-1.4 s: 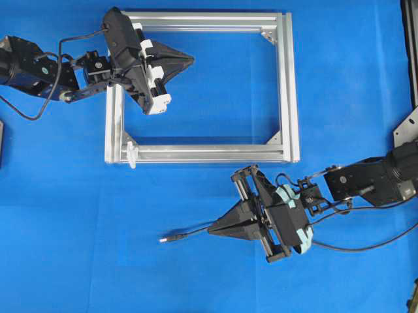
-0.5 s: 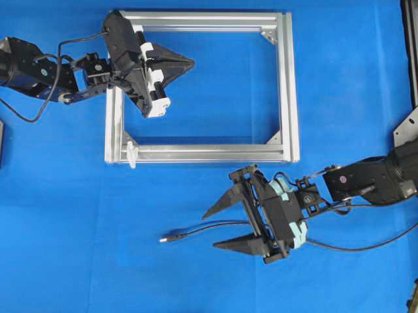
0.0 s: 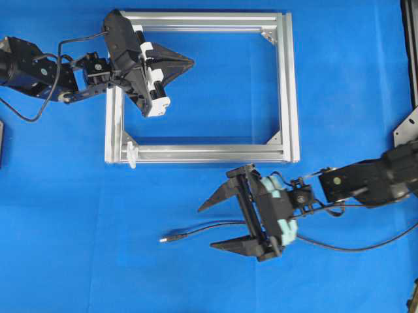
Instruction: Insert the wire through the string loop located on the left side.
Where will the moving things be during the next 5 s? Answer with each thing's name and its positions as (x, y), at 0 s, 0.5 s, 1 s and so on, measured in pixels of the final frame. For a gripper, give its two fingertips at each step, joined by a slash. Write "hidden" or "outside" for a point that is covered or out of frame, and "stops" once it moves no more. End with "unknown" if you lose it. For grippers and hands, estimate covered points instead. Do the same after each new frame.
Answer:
black wire with plug: (289, 235) (289, 233) (288, 232) (288, 231) (288, 229) (287, 226) (287, 225) (287, 225) (288, 218) (288, 200) (287, 181)
robot's right gripper: (214, 255)/(200, 210) (200, 254)/(191, 213) (198, 249)/(191, 217) (194, 233)/(194, 233) (194, 233)/(193, 232) (197, 231)/(197, 230) (197, 231)/(197, 230) (198, 231)/(198, 230) (198, 229)/(198, 228) (200, 174)/(199, 173) (201, 157)/(201, 157)

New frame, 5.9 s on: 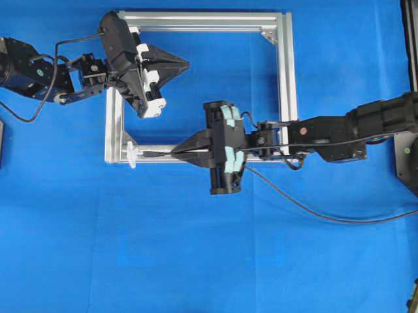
black wire with plug: (274, 188) (273, 188) (272, 189) (272, 189) (270, 189) (259, 188) (255, 188) stops
robot's left gripper: (188, 64)/(189, 66) (188, 64)/(189, 66) (188, 64)/(189, 66) (188, 64)/(189, 66) (188, 64)/(189, 67) (187, 64)/(188, 67) (188, 64)/(189, 66) (159, 69)/(160, 71) (109, 72)/(110, 75) (97, 86)/(98, 88) (97, 143)/(97, 146)
robot's right gripper: (173, 155)/(173, 155) (168, 156)/(168, 155) (168, 156)/(168, 155) (168, 156)/(168, 155) (167, 156)/(167, 155) (141, 155)/(141, 154) (134, 154)/(134, 153) stops

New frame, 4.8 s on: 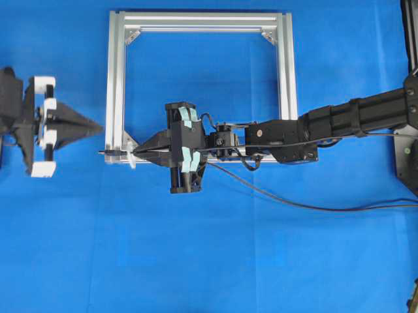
black wire with plug: (255, 188) (255, 188) (255, 188) (255, 188) (255, 188) (255, 188) (255, 188) (255, 188) (253, 187) (251, 187) (239, 193)
robot's left gripper: (99, 128)/(99, 131) (97, 145)/(97, 148) (99, 126)/(95, 169) (104, 130)/(100, 173) (113, 134)/(110, 175) (113, 134)/(110, 175) (114, 150)/(113, 160) (114, 152)/(113, 158) (114, 152)/(113, 158) (104, 152)/(104, 158) (74, 148)/(73, 154)
robot's right gripper: (135, 154)/(135, 153) (135, 153)/(135, 153) (135, 153)/(135, 153) (135, 153)/(135, 152) (135, 153)/(135, 152) (135, 153)/(135, 152) (135, 153)/(135, 152) (135, 152)/(135, 152) (136, 173)/(137, 131) (139, 174)/(142, 131) (141, 174)/(143, 132)

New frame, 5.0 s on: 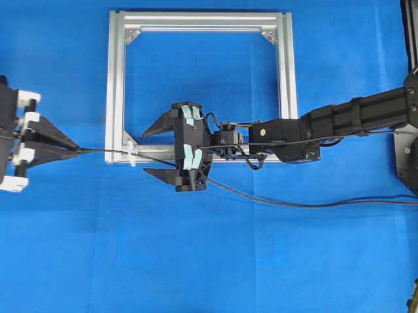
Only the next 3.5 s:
black wire with plug: (240, 193) (225, 188) (225, 188) (225, 189) (228, 192) stops
robot's left gripper: (76, 148)/(75, 155) (40, 143)/(39, 150) (36, 140)/(34, 147) (38, 140)/(36, 150) (42, 123)/(32, 167) (42, 123)/(32, 167) (43, 120)/(33, 165) (43, 115)/(34, 160)
robot's right gripper: (141, 174)/(143, 132) (141, 174)/(143, 132) (141, 174)/(143, 131) (141, 174)/(143, 132) (141, 174)/(143, 132) (139, 166)/(141, 120) (137, 161)/(139, 111) (137, 159)/(139, 108)

